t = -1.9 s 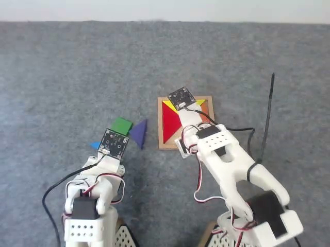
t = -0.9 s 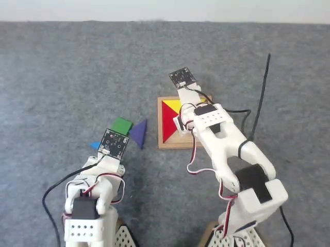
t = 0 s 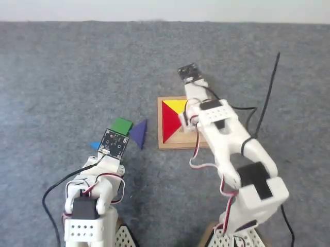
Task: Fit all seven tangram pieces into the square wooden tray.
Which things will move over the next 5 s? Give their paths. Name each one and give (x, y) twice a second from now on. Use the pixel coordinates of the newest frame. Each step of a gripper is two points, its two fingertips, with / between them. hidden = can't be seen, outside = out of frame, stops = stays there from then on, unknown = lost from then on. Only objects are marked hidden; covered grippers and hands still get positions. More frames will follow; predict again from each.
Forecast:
right gripper: (191, 109)/(196, 108) (182, 119)/(187, 117) (186, 118)/(190, 115) (191, 117)/(195, 115) (186, 118)/(191, 116) (185, 121)/(190, 119) (196, 115)/(200, 113) (195, 118)/(200, 116) (193, 119)/(198, 117) (192, 115)/(197, 113) (192, 111)/(196, 109)

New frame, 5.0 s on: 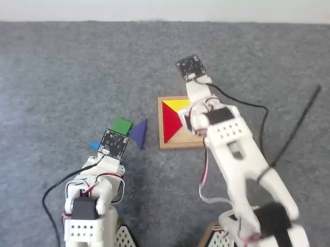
left gripper: (107, 153)/(111, 155) (107, 153)/(111, 155) (104, 153)/(109, 155) (93, 145)/(101, 149) (92, 118)/(107, 128) (101, 119)/(117, 129) (109, 120)/(126, 130) (110, 112)/(123, 121) (109, 118)/(126, 130) (113, 117)/(125, 126) (117, 118)/(128, 125)
right gripper: (192, 111)/(196, 109) (220, 115)/(225, 114) (244, 125)/(249, 125) (252, 150)/(257, 149) (246, 151)/(251, 150) stops

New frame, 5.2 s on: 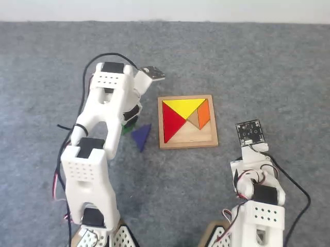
green square: (126, 126) (129, 128) hidden hidden hidden (189, 133) (189, 134) (189, 135) (186, 135) (184, 136) (182, 136)
purple triangle: (141, 136) (152, 148) (152, 148) hidden (152, 148) (152, 148) (152, 149) (151, 151) (151, 152) stops
left gripper: (119, 120)/(131, 127) (131, 115)/(143, 125) (158, 113)/(171, 123) (180, 126)/(194, 141) (176, 122)/(186, 134) (173, 118)/(179, 124) (174, 120)/(180, 126) (173, 123)/(179, 129) (172, 119)/(178, 125) (172, 116)/(177, 121) (171, 117)/(176, 122)
right gripper: (244, 152)/(249, 151) (244, 152)/(249, 151) (252, 153)/(257, 153) (263, 154)/(268, 154) stops

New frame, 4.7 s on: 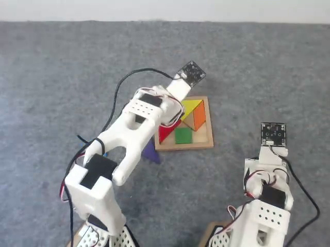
square wooden tray: (183, 123) (181, 123) (180, 123) (176, 129) (171, 136) stops
large red triangle: (167, 123) (165, 123) (164, 123) (160, 129) (155, 136) stops
large yellow triangle: (181, 108) (180, 108) (179, 108) (174, 113) (169, 120) (168, 121) (168, 121) (168, 121) hidden (168, 121) (169, 121)
orange parallelogram: (199, 115) (198, 116) (196, 116) (192, 121) (188, 127) stops
small tan triangle: (190, 121) (188, 121) (187, 121) (183, 127) (178, 133) (177, 134) (177, 134) (177, 134) (177, 134) (177, 134) hidden
green square: (183, 136) (182, 136) (180, 136) (177, 142) (173, 149) stops
purple triangle: (150, 152) (148, 153) (147, 153) (143, 154) (138, 155) hidden hidden (137, 155) (137, 155) hidden hidden
left gripper: (172, 115)/(177, 119) (170, 119)/(175, 124) (169, 123)/(174, 128) (163, 127)/(168, 132) (157, 131)/(161, 136) (150, 142)/(155, 153) (151, 149)/(155, 162) (159, 145)/(161, 154) (168, 141)/(170, 150) (166, 141)/(164, 167) (169, 141)/(168, 166)
right gripper: (261, 153)/(266, 153) (261, 153)/(266, 153) (261, 153)/(266, 153) (261, 153)/(266, 153) (261, 153)/(266, 153) (260, 153)/(265, 153) (265, 154)/(270, 154) (276, 161)/(282, 162) (274, 162)/(279, 163) stops

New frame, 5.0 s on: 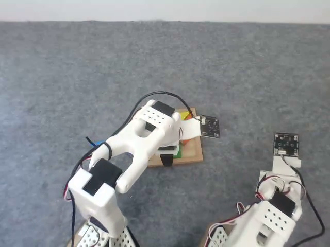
square wooden tray: (171, 137) (172, 137) (172, 136) (172, 136) (172, 136) (172, 136) (169, 135) (163, 132) stops
large red triangle: (155, 137) (156, 137) (156, 136) (156, 136) hidden hidden hidden hidden hidden hidden (144, 128)
large yellow triangle: (169, 121) (170, 121) (171, 121) hidden hidden hidden hidden hidden hidden hidden (161, 115)
orange parallelogram: (188, 128) (189, 128) (189, 129) (189, 129) (189, 129) (189, 129) (186, 128) (181, 126) hidden hidden hidden
green square: (172, 150) (173, 150) (173, 150) (173, 150) (173, 150) (172, 150) (168, 148) (161, 145) (160, 145) stops
purple triangle: hidden hidden (136, 155) (136, 155) hidden hidden (136, 155) (126, 152) (125, 152) stops
left gripper: (169, 141)/(168, 166) (168, 141)/(167, 156) (166, 140)/(166, 150) (170, 136)/(172, 146) (176, 142)/(179, 154) (176, 142)/(181, 152) (173, 139)/(179, 149) (154, 137)/(160, 145) (121, 144)/(128, 148) (88, 150)/(96, 151) (64, 154)/(73, 153)
right gripper: (273, 163)/(278, 163) (273, 163)/(278, 163) (273, 163)/(278, 163) (273, 163)/(278, 163) (273, 163)/(278, 163) (273, 163)/(278, 163) (273, 163)/(278, 163) (259, 158)/(265, 158) (223, 147)/(230, 146) (188, 135)/(196, 133) (163, 131)/(174, 129)

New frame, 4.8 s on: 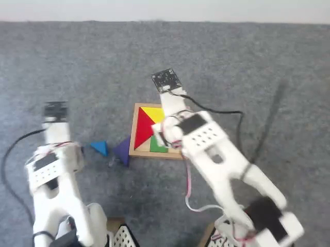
square wooden tray: (160, 131) (160, 131) (160, 131) (159, 131) (157, 130) (157, 130) (152, 131) (149, 133) stops
large red triangle: (144, 128) (144, 128) (144, 128) (143, 127) (141, 126) (141, 126) (136, 128) (133, 132) stops
large yellow triangle: (161, 115) (161, 115) (161, 115) (161, 115) (160, 114) (159, 114) (154, 115) (149, 116) hidden hidden hidden
green square: (159, 144) (158, 144) (158, 144) (157, 144) (155, 143) (154, 143) (151, 144) (148, 145) (148, 145) (147, 144) hidden
purple triangle: (123, 151) (123, 151) (123, 151) (121, 150) (118, 148) (118, 148) (115, 147) stops
left gripper: (69, 154)/(77, 153) (58, 154)/(67, 152) (47, 154)/(56, 151) (47, 154)/(55, 150) (48, 154)/(56, 150) (51, 154)/(59, 150) stops
right gripper: (167, 129)/(175, 126) (158, 134)/(172, 133) (149, 139)/(168, 139) (146, 140)/(165, 140) (145, 140)/(163, 139) (143, 141)/(161, 140) (141, 142)/(158, 140) (140, 145)/(156, 139) (142, 148)/(153, 136) (144, 147)/(153, 133) (147, 146)/(154, 131)

